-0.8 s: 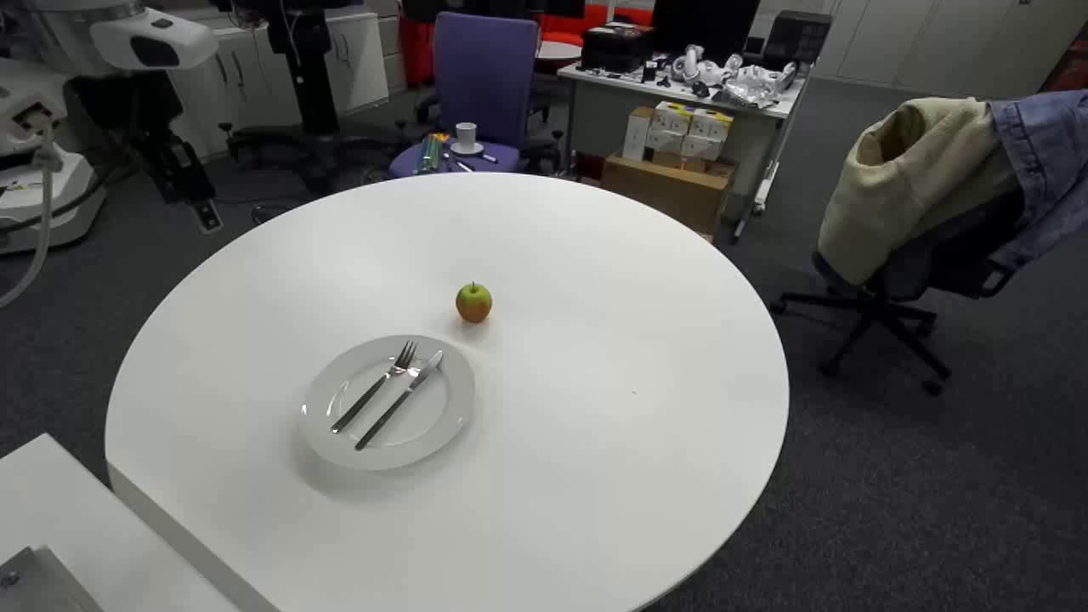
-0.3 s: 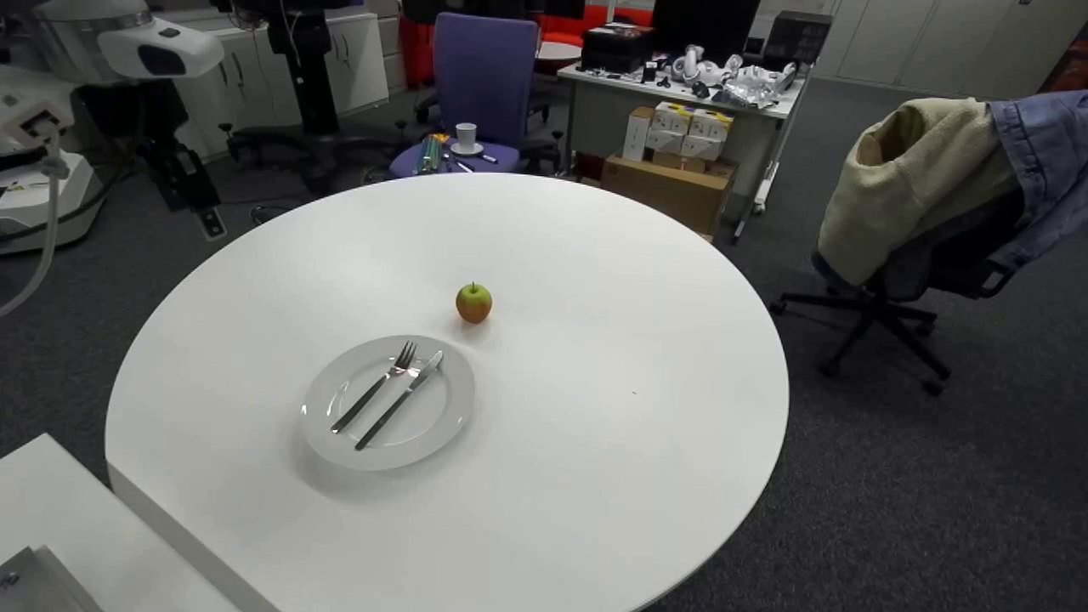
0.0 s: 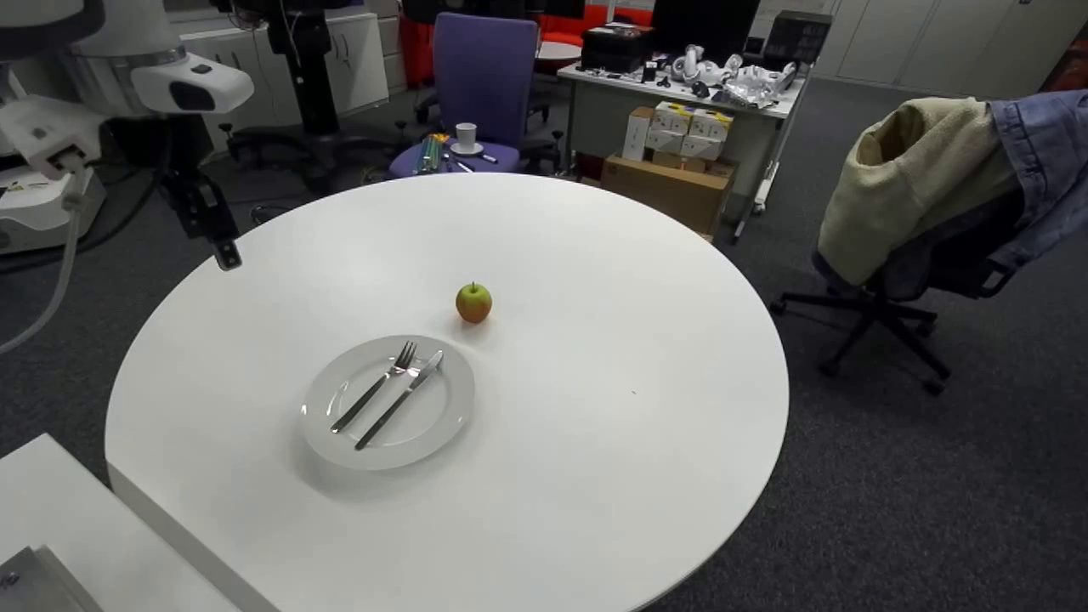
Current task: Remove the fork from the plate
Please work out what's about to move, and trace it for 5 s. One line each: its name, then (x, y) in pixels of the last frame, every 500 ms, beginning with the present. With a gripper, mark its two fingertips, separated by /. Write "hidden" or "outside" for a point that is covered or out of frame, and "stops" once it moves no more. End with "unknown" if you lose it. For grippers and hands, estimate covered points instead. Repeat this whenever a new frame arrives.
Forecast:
gripper: (235, 266)/(203, 238) (291, 332)/(249, 305) (306, 346)/(259, 323) (318, 345)/(271, 322) (374, 358)/(331, 335) (394, 374)/(354, 349) (400, 371)/(361, 347) (400, 372)/(361, 347) (400, 374)/(361, 350) (407, 379)/(369, 356) (407, 380)/(369, 357)

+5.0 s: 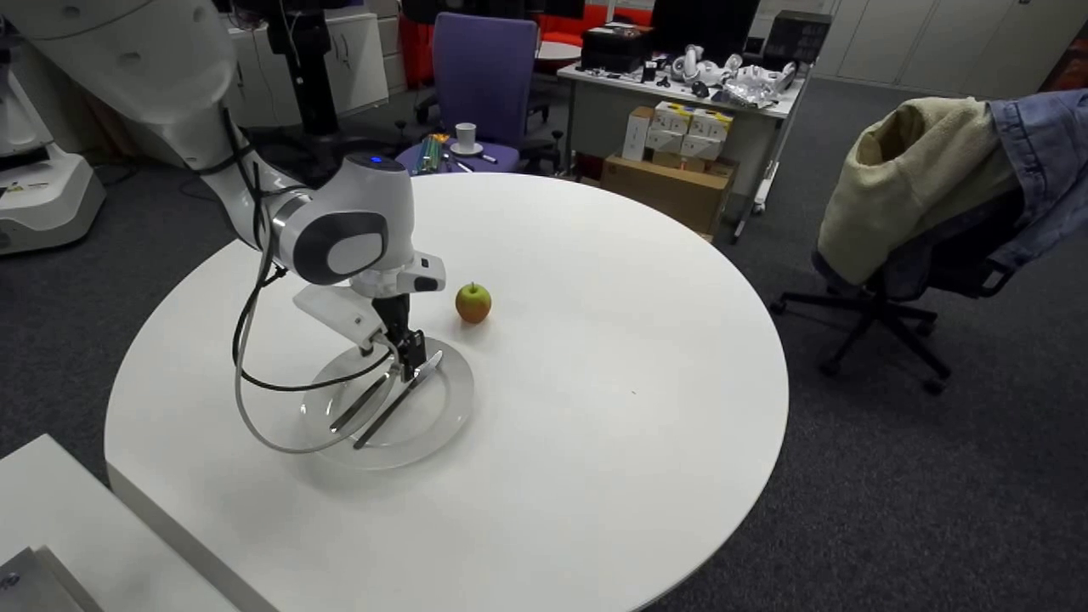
metal fork: (374, 386) (374, 384) (372, 383) (369, 382) (368, 382) (363, 371) (345, 338) (326, 305) (321, 290) (327, 292) (332, 294)
gripper: (407, 380)/(369, 357) (403, 376)/(365, 353) (386, 377)/(353, 355) (380, 386)/(364, 373) (377, 389)/(372, 385) (376, 385)/(371, 381) (364, 344)/(359, 341) (331, 299)/(326, 297) (325, 303)/(321, 301) (334, 300)/(329, 298) (351, 302)/(335, 295)

